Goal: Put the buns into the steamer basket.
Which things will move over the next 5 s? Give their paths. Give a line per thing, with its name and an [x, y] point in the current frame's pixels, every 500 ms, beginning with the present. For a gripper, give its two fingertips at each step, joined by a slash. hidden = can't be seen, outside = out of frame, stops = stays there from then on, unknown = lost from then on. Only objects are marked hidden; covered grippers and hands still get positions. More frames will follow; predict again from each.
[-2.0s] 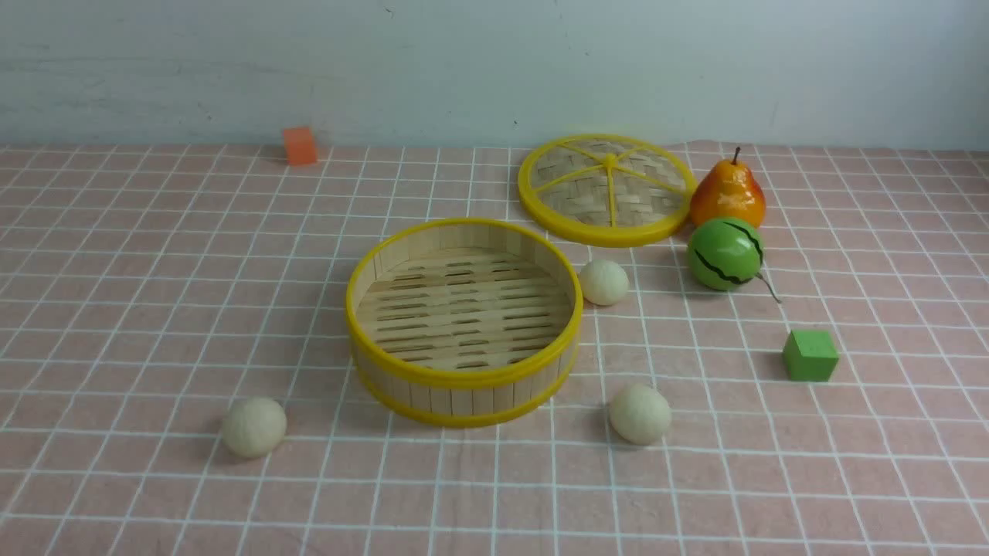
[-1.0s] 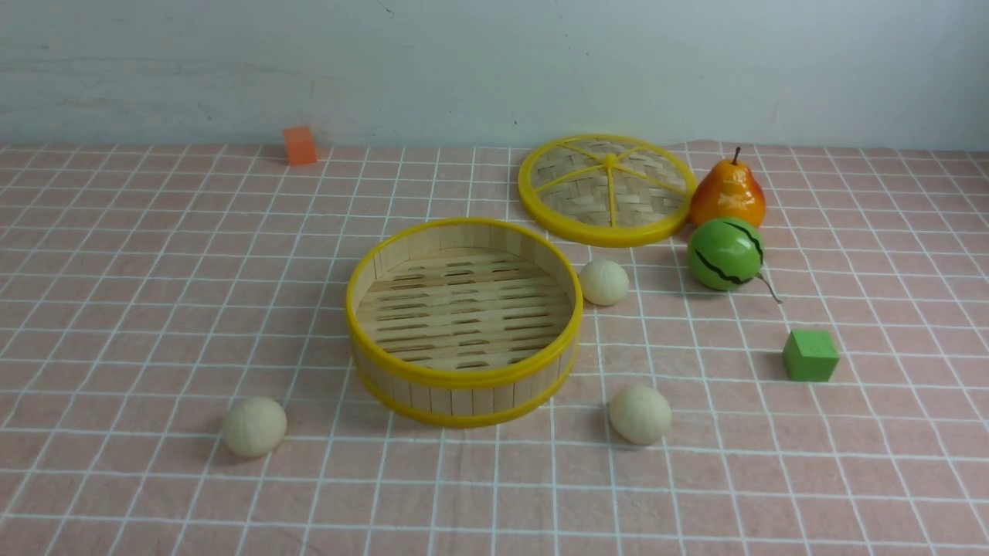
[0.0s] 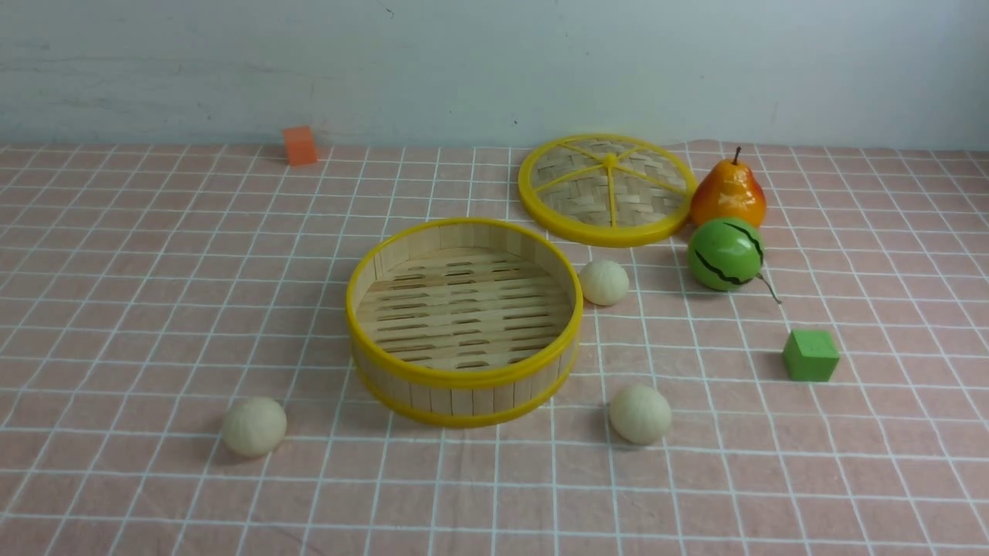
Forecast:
white bun: [253, 426] [253, 426] [253, 426] [253, 426] [253, 426] [253, 426] [316, 393] [379, 359] [430, 330] stops
robot's left gripper: outside outside [6, 176]/[6, 176] [35, 269]/[36, 269] [240, 390]/[240, 390] [226, 397]/[275, 398] [258, 411]/[273, 410] [375, 216]/[376, 216] [431, 317]/[451, 318] [357, 196]/[422, 192] [82, 375]/[129, 374]
robot's right gripper: outside outside outside outside outside [862, 443]/[862, 442] [853, 446]/[854, 445] [838, 427]/[840, 426] [840, 445]/[845, 444] [634, 389]/[682, 367] [630, 405]/[640, 399]

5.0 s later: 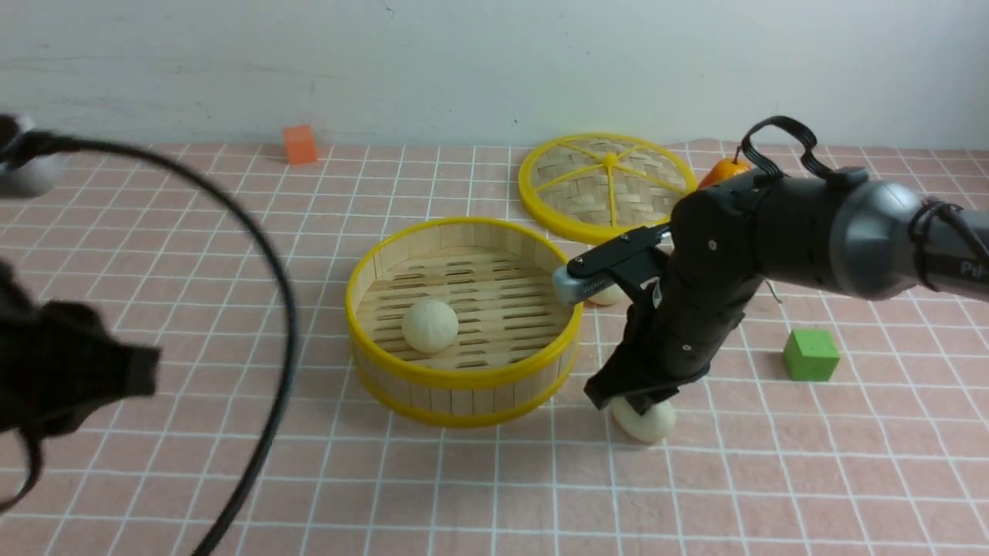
white bun: [643, 414] [563, 351] [514, 315] [511, 319] stops
white bun: [604, 281] [604, 281] [604, 281] [604, 281] [604, 281] [602, 281] [549, 280] [496, 278] [481, 278] stops
robot's left gripper: [82, 375]/[129, 374] outside outside/[0, 488] outside/[14, 479] outside/[29, 481] outside/[32, 468] outside/[32, 468] outside/[35, 471] outside/[36, 472] outside/[42, 476] outside/[42, 476]
robot's right gripper: [630, 405]/[640, 399] [564, 245]/[567, 243] [496, 332]/[503, 317] [528, 205]/[580, 171] [615, 272]/[657, 260] [584, 274]/[624, 261] [587, 223]/[590, 221] [474, 274]/[483, 266] [457, 214]/[504, 181] [796, 94]/[825, 74] [835, 430]/[835, 429]

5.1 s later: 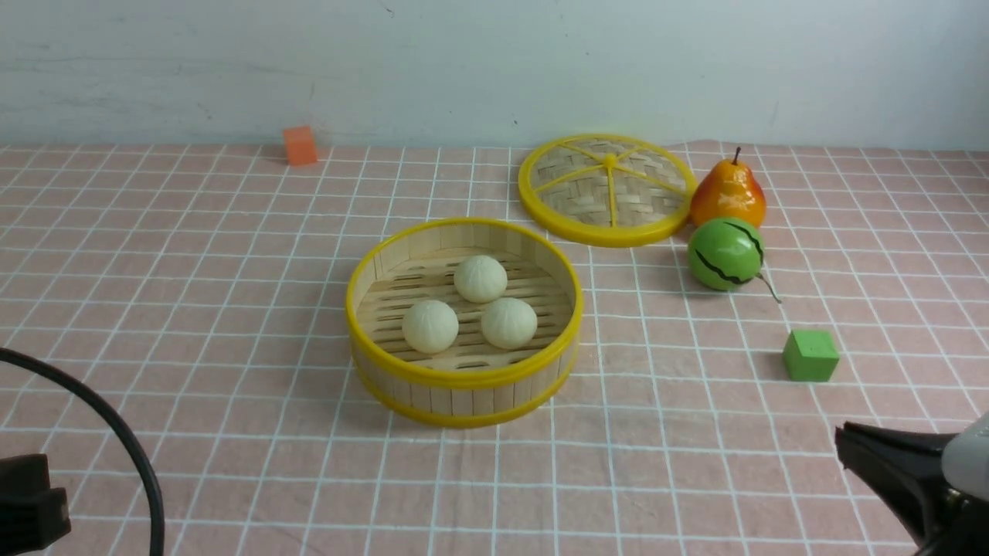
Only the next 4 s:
robot's left gripper: outside/[43, 477] outside/[43, 477] outside/[39, 482] outside/[38, 484] outside/[48, 553] outside outside stops
robot's right gripper: [838, 442]/[838, 442] [884, 533]/[885, 533] outside outside outside stops

